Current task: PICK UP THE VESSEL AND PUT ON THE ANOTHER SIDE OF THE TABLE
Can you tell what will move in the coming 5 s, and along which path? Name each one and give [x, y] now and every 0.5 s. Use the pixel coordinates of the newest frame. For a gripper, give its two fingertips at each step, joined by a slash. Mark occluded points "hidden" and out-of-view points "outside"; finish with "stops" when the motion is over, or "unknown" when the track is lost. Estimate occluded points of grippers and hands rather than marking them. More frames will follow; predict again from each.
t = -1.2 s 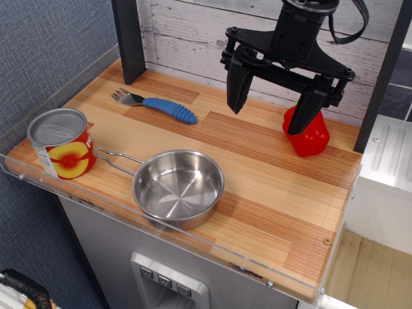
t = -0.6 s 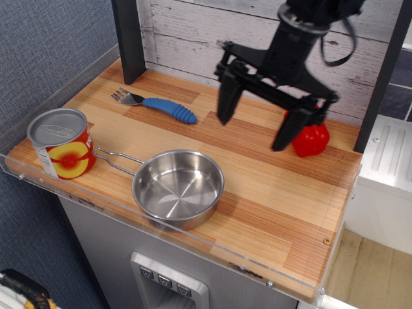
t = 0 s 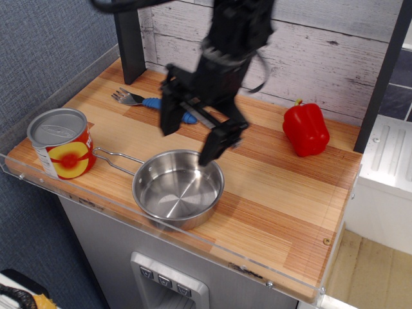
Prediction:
small steel pan with wire handle: [175, 187] [175, 187] [175, 187] [175, 187] [175, 187] [188, 178] [202, 169] [216, 164] [233, 163] [235, 155] [235, 149]
black robot gripper: [167, 135]/[203, 165] [150, 142]/[175, 173] [152, 152]/[170, 175] [154, 162]/[166, 177] [156, 173]/[162, 178] [163, 164]/[169, 169] [170, 156]/[176, 160] [176, 168]/[185, 167] [190, 181]/[201, 175] [198, 183]/[208, 176] [204, 180]/[212, 174]

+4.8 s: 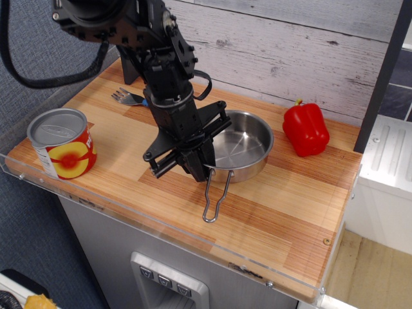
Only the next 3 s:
small steel pan with wire handle: [234, 149] [235, 148] [230, 138] stops
black robot gripper: [202, 181]/[210, 174] [205, 177]/[214, 171] [202, 167]/[210, 161] [196, 170]/[213, 157] [178, 160]/[217, 143] [173, 137]/[220, 130] [160, 131]/[210, 132]

